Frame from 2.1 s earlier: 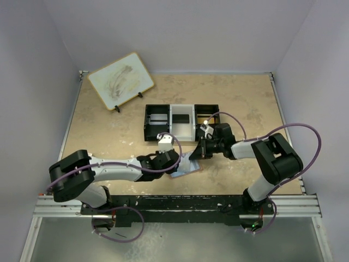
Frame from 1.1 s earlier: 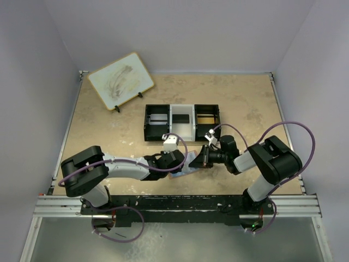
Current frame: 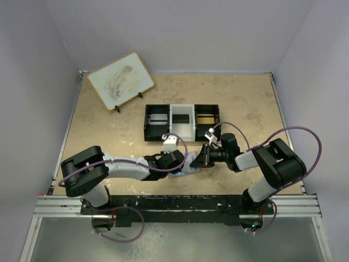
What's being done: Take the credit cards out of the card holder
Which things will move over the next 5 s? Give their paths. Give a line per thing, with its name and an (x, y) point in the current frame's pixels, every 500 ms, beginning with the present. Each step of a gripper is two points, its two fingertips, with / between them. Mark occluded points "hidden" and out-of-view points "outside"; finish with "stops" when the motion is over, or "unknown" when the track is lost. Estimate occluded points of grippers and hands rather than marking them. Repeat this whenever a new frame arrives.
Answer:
robot's left gripper: (178, 164)/(179, 164) (178, 164)/(178, 164) (174, 165)/(176, 165) (169, 158)/(172, 158) (170, 161)/(173, 161) (174, 162)/(175, 163) (173, 162)/(174, 162) (173, 162)/(174, 162) (171, 162)/(172, 162) (176, 156)/(179, 156) (176, 161)/(179, 161)
robot's right gripper: (190, 165)/(190, 165) (191, 166)/(191, 166) (193, 164)/(193, 164) (187, 161)/(187, 161) (184, 162)/(184, 162) (183, 162)/(183, 162) (185, 160)/(185, 160) (181, 158)/(181, 158) (188, 158)/(188, 158) stops

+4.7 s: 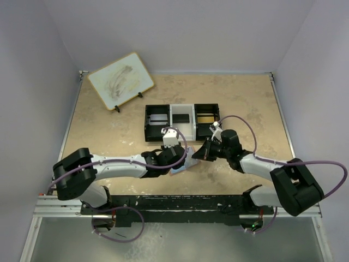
silver credit card: (190, 157) (190, 157) (190, 157) (191, 155) (190, 150) (185, 134) (167, 117) (155, 114) hidden hidden hidden
robot's left gripper: (179, 156)/(183, 156) (174, 162)/(177, 162) (183, 155)/(186, 155) (181, 159)/(182, 159) (177, 160)/(179, 160) (146, 139)/(157, 137) (104, 131)/(118, 126) (92, 132)/(106, 125) stops
robot's right gripper: (192, 156)/(192, 156) (191, 157)/(191, 157) (191, 157)/(191, 157) (189, 158)/(190, 158) (190, 152)/(190, 152) (189, 135)/(189, 135) (173, 116)/(173, 116) (158, 114)/(158, 114) stops

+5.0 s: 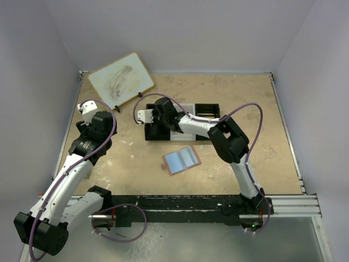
brown card holder with blue sleeves: (182, 160) (182, 160) (182, 160) (182, 160) (182, 160) (181, 160) (181, 160) (180, 161) (176, 166) stops
robot's left gripper: (92, 133)/(106, 126) (93, 133)/(108, 127) (94, 133)/(109, 127) (94, 134)/(109, 128) (94, 133)/(108, 127) (94, 133)/(108, 127) (94, 133)/(108, 127) (94, 134)/(109, 128) (95, 134)/(109, 128) (107, 135)/(122, 131) (146, 157)/(158, 154)
robot's right gripper: (158, 114)/(158, 112) (158, 117)/(158, 113) (158, 117)/(159, 113) (167, 112)/(172, 107) (172, 152)/(181, 148) (168, 163)/(179, 158) (168, 162)/(178, 157) (170, 159)/(175, 157) (169, 162)/(174, 161) (165, 151)/(177, 149) (182, 155)/(190, 153)

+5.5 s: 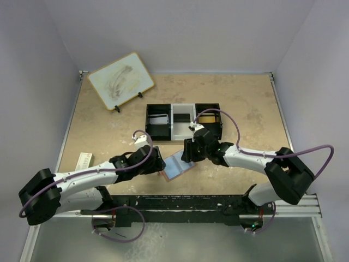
robot's left gripper: (153, 167)/(165, 164) (159, 168)/(163, 167) (155, 171)/(162, 169) (158, 170)/(161, 170) (159, 170)/(160, 170) (157, 170)/(158, 170) (156, 170)/(156, 170) (153, 169)/(154, 169) (153, 167)/(153, 167) (143, 160)/(155, 159) (157, 152)/(169, 153)
robot's right gripper: (182, 158)/(189, 157) (183, 159)/(188, 158) (185, 159)/(191, 157) (185, 160)/(190, 159) (185, 160)/(188, 159) (184, 159)/(189, 158) (180, 160)/(184, 158) (172, 159)/(175, 158) (161, 172)/(164, 170) (176, 153)/(183, 152) (186, 169)/(194, 171)

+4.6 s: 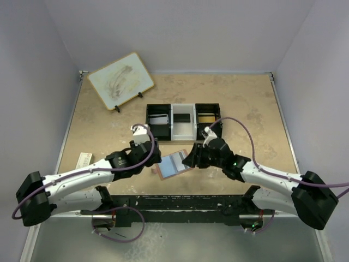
brown card holder with blue sleeves: (174, 165) (173, 165) (173, 163) (181, 164) (184, 169) (184, 171) stops
robot's left gripper: (147, 153)/(160, 152) (160, 152)/(172, 154) (161, 157)/(172, 160) (169, 167)/(178, 169) (184, 184)/(193, 186) (167, 173)/(176, 174) (164, 158)/(174, 159) (170, 160)/(176, 161) (172, 161)/(174, 162) stops
robot's right gripper: (182, 162)/(189, 162) (186, 168)/(193, 170) (181, 164)/(189, 167) (182, 157)/(189, 158) (177, 159)/(184, 157) (185, 148)/(191, 148) (180, 162)/(183, 164) (181, 169)/(183, 170) stops

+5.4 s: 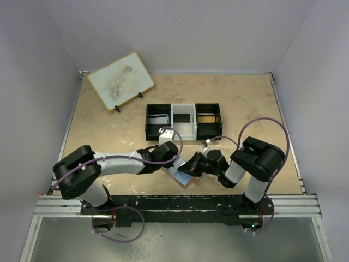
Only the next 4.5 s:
robot's left gripper: (171, 161)/(172, 161) (170, 162)/(172, 162) (170, 164)/(171, 164) (171, 169)/(174, 170) (172, 169)/(174, 169) stops
robot's right gripper: (178, 169)/(178, 169) (181, 167)/(181, 167) (184, 169)/(186, 170) (181, 167)/(182, 168) (184, 168)/(184, 168) (188, 166)/(189, 166) (182, 163)/(183, 163) (187, 163)/(187, 163) (186, 164)/(188, 165) (182, 166)/(182, 166)

